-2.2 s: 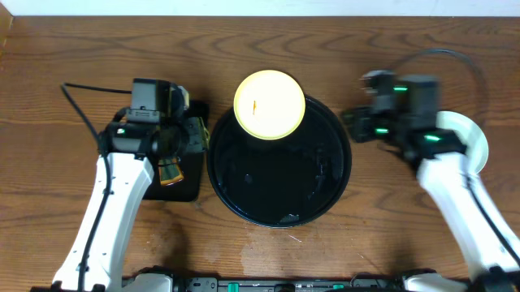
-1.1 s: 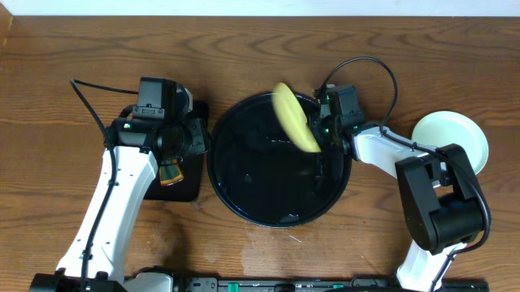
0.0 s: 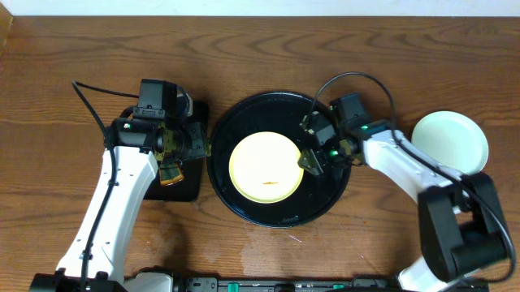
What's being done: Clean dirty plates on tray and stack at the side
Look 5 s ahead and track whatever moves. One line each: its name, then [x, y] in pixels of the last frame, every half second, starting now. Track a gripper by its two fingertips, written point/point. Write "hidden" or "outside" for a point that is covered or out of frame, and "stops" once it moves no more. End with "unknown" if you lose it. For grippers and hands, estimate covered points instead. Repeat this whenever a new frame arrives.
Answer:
yellow plate: [266, 167] [278, 169] [289, 172] [290, 170] [293, 161] [296, 157] stops
green and orange sponge: [169, 166] [169, 166] [169, 166] [169, 166] [169, 166] [169, 166] [169, 166] [170, 166] [176, 161] [180, 159] [182, 154]
robot's left gripper: [190, 146]/[210, 143] [190, 146]/[210, 143] [190, 145]/[210, 142] [190, 145]/[210, 142] [190, 145]/[210, 142] [185, 145]/[206, 142] [166, 147]/[188, 143] [162, 163]/[175, 160] [176, 160]/[179, 159] [169, 155]/[187, 152] [184, 166]/[186, 166]
robot's right gripper: [299, 164]/[312, 156] [320, 170]/[320, 170] [313, 151]/[334, 143] [312, 146]/[312, 146] [329, 156]/[329, 156] [324, 145]/[332, 143] [324, 143]/[324, 143] stops

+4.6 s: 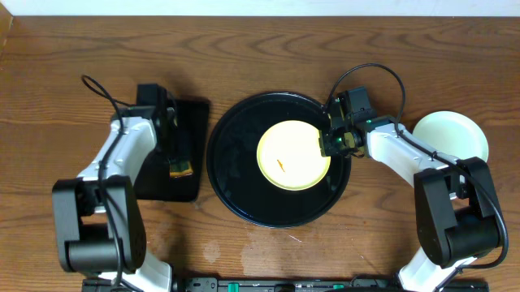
yellow plate: [293, 156] [293, 156] [294, 153] [294, 150] [294, 148] stops
green and orange sponge: [180, 159] [182, 153] [223, 145] [270, 138] [269, 138] [268, 137] [242, 111] [191, 124] [169, 151] [167, 161] hidden
robot's left gripper: [173, 161]/[190, 159] [183, 166]/[185, 166] [226, 139]/[228, 139] [281, 146]/[283, 146] [295, 156]/[297, 156] [264, 147]/[266, 147] [230, 122]/[231, 122] [175, 122]/[177, 122] [167, 156]/[185, 152] [243, 139]/[253, 139] [259, 147]/[261, 147]

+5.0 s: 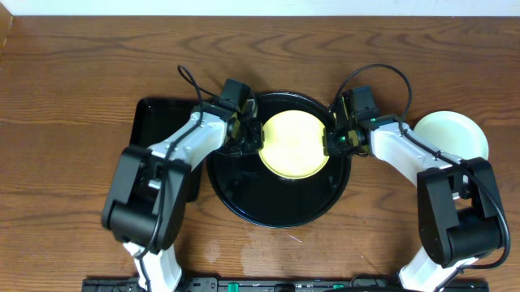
yellow plate: [294, 144] [290, 152] [287, 149] [291, 148] [303, 141] [300, 138] [283, 142] [284, 135] [285, 130] [284, 130] [294, 133]
robot's left gripper: [259, 147]/[261, 147] [259, 148]/[260, 148] [255, 148]/[258, 147] [228, 132]/[249, 129] [196, 136]/[219, 132] [177, 146]/[199, 139] [173, 142]/[195, 137] [161, 144]/[195, 140] stops
robot's right gripper: [327, 146]/[327, 146] [315, 155]/[320, 154] [306, 151]/[307, 151] [312, 149]/[314, 149] [342, 132]/[344, 132] [320, 139]/[322, 137] [307, 143]/[310, 141] [310, 135]/[313, 133] [309, 135]/[311, 133] [309, 135]/[312, 133] [323, 134]/[325, 132]

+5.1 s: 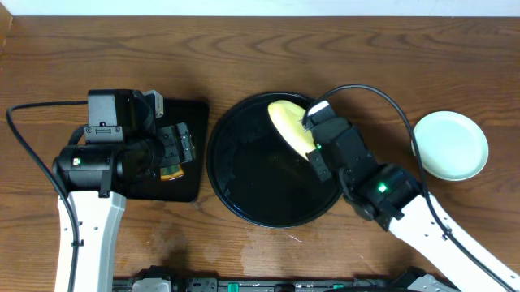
yellow plate: [297, 133] [399, 121] [459, 119] [455, 131] [450, 144] stops
robot's right gripper: [323, 136]/[326, 135] [417, 117]/[419, 118] [476, 151]/[477, 153] [471, 129]/[484, 161] [350, 130]/[381, 126] [317, 166]/[346, 144] [355, 182]/[398, 153] [368, 185]/[413, 169] [363, 174]/[407, 161] stops

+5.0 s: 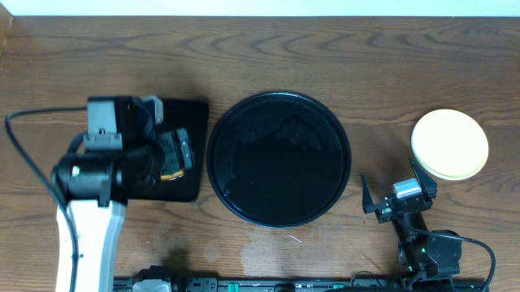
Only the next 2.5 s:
robot's left gripper: [158, 151]/[195, 146] [124, 140]/[169, 141] [139, 160]/[179, 161] [147, 165]/[184, 165] stops

